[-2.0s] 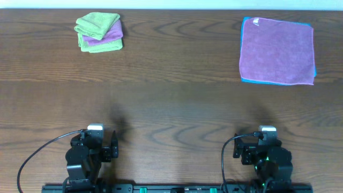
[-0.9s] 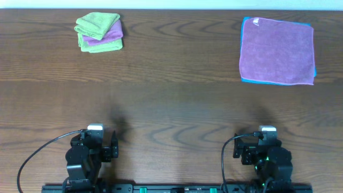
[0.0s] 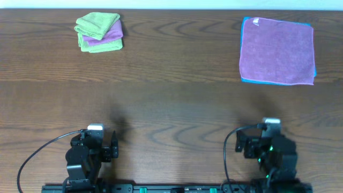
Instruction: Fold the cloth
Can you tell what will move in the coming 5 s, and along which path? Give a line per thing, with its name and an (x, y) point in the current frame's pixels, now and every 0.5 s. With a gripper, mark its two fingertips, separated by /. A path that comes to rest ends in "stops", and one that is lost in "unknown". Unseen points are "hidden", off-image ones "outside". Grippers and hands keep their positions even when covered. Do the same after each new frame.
purple cloth with white tag: (277, 51) (277, 51) (277, 51) (277, 51) (277, 51) (277, 51) (277, 51) (277, 51) (272, 54) (258, 60) (232, 72)
robot's right gripper: (238, 129)/(265, 130) (254, 84)/(283, 89) (247, 57)/(274, 62) (240, 59)/(263, 61) (238, 68)/(256, 68) (237, 72)/(251, 72) (243, 72)/(246, 72) (243, 73)/(243, 73) (234, 70)/(234, 70) (217, 73)/(217, 73) (184, 85)/(184, 85)

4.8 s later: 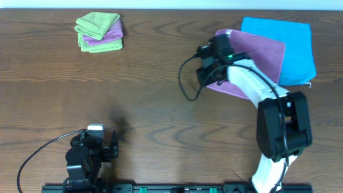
purple cloth with white tag: (245, 65) (212, 82) (183, 96) stops
robot's left gripper: (88, 130)/(115, 132) (88, 130)/(115, 132) (88, 130)/(115, 132) (88, 130)/(115, 132) (88, 130)/(115, 132) (97, 127)/(122, 129) (109, 117)/(131, 116) (121, 111)/(137, 98) (130, 114)/(143, 100) (136, 122)/(147, 108) (143, 124)/(151, 109)
robot's right gripper: (199, 78)/(199, 78) (164, 97)/(164, 97) (138, 123)/(141, 120) (130, 123)/(143, 109) (166, 100)/(181, 90) (200, 108)/(218, 99) (214, 125)/(231, 121) (216, 126)/(232, 126) (218, 124)/(234, 126) stops

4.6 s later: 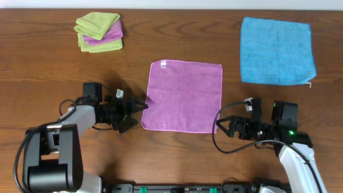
purple cloth with white tag: (183, 96) (184, 97) (185, 97) (185, 97) (185, 97) (184, 97) (184, 98) (184, 98) (183, 99) (181, 101) (178, 103)
robot's left gripper: (138, 122)/(148, 107) (145, 125)/(153, 110) (151, 126)/(160, 112) (151, 131)/(161, 117) (151, 131)/(161, 117) (155, 123)/(155, 123) (155, 123)/(155, 123) (155, 124)/(156, 124) (156, 125)/(156, 125) (156, 125)/(156, 125) (152, 133)/(153, 133)
robot's right gripper: (217, 122)/(233, 125) (217, 122)/(232, 125) (217, 123)/(232, 127) (217, 125)/(232, 129) (217, 125)/(232, 129) (216, 126)/(231, 131) (213, 137)/(226, 141) (214, 127)/(225, 132) (207, 124)/(216, 128) (213, 128)/(213, 128) (212, 127)/(212, 127)

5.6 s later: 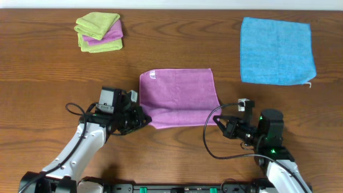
purple cloth with white tag: (179, 98) (179, 88) (178, 85) stops
robot's left gripper: (151, 119)/(151, 119) (150, 100)/(150, 100) (148, 81)/(148, 81) (151, 70)/(151, 69) (147, 75)/(150, 73) (139, 75)/(150, 70) (140, 69)/(154, 62) (141, 75)/(154, 66) (144, 77)/(156, 67) (153, 78)/(159, 73) (154, 81)/(157, 78)
robot's right gripper: (215, 118)/(215, 118) (214, 101)/(214, 101) (209, 84)/(209, 84) (209, 79)/(209, 79) (210, 78)/(210, 78) (210, 79)/(213, 80) (200, 79)/(218, 81) stops

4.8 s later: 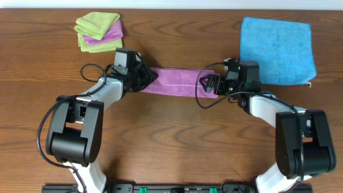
robot's left gripper: (155, 78)/(158, 75) (153, 82)/(156, 79) (152, 83)/(155, 81) (152, 80)/(156, 78) (153, 79)/(154, 79) (155, 76)/(155, 76) (149, 83)/(150, 82) (147, 83)/(148, 83) (143, 84)/(147, 82) (137, 73)/(141, 70) (149, 68)/(150, 68)
robot's right gripper: (200, 80)/(217, 82) (200, 80)/(217, 82) (200, 80)/(217, 82) (200, 80)/(217, 82) (200, 80)/(217, 83) (200, 82)/(217, 85) (200, 82)/(217, 85) (200, 82)/(217, 85) (200, 82)/(217, 85) (204, 80)/(221, 83) (210, 79)/(227, 85)

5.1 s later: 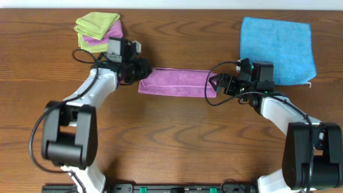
purple cloth with white tag: (177, 83) (177, 83) (177, 83) (177, 83) (177, 81) (176, 77) (168, 76) (162, 77) (161, 77) (157, 77) (155, 78)
robot's left gripper: (152, 71)/(152, 71) (150, 78)/(150, 78) (150, 77)/(150, 77) (150, 77)/(150, 77) (150, 78)/(150, 78) (150, 78)/(150, 78) (150, 78)/(150, 78) (150, 78)/(150, 78) (148, 78)/(148, 77) (136, 69)/(137, 69) (131, 69)/(131, 69)
robot's right gripper: (210, 79)/(227, 85) (210, 79)/(226, 85) (206, 80)/(222, 86) (201, 77)/(216, 83) (203, 81)/(204, 81) (202, 70)/(202, 70) (186, 70)/(186, 70) (169, 67)/(169, 67) (164, 69)/(164, 69) (158, 71)/(158, 71) (153, 71)/(153, 71)

